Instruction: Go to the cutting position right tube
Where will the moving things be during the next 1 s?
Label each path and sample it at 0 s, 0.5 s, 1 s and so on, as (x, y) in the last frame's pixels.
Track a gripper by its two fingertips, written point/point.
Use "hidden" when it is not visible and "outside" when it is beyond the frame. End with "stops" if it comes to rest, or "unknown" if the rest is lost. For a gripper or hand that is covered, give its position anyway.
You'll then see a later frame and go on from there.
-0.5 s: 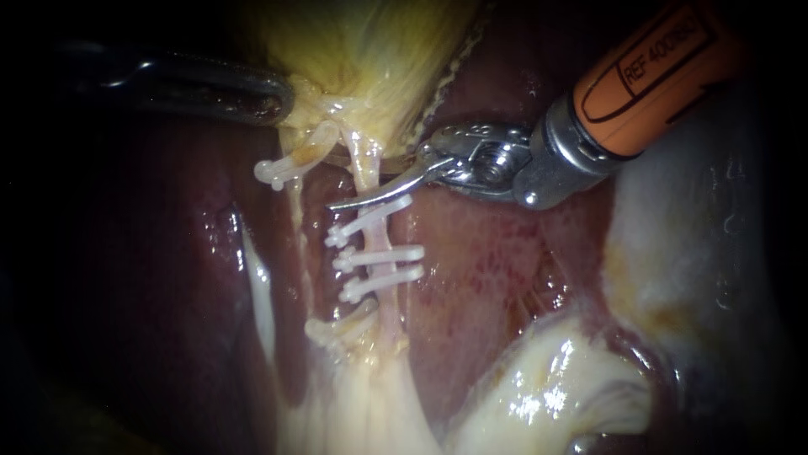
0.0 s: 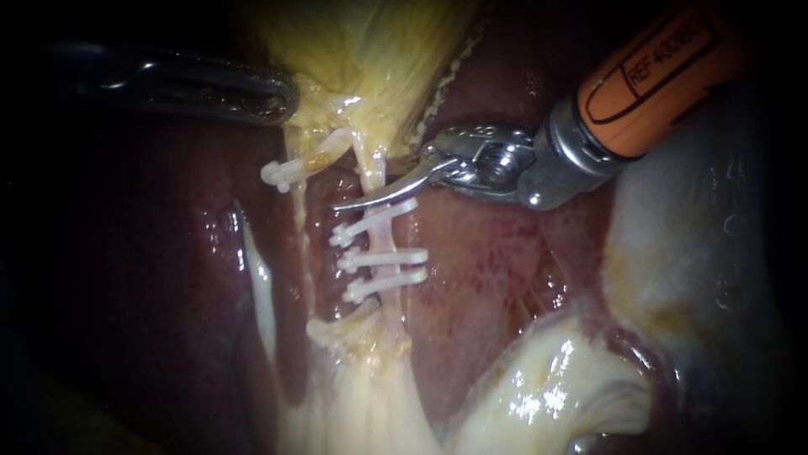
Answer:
right gripper: (333, 209)/(343, 166) (375, 229)/(376, 181) (356, 273)/(367, 231)

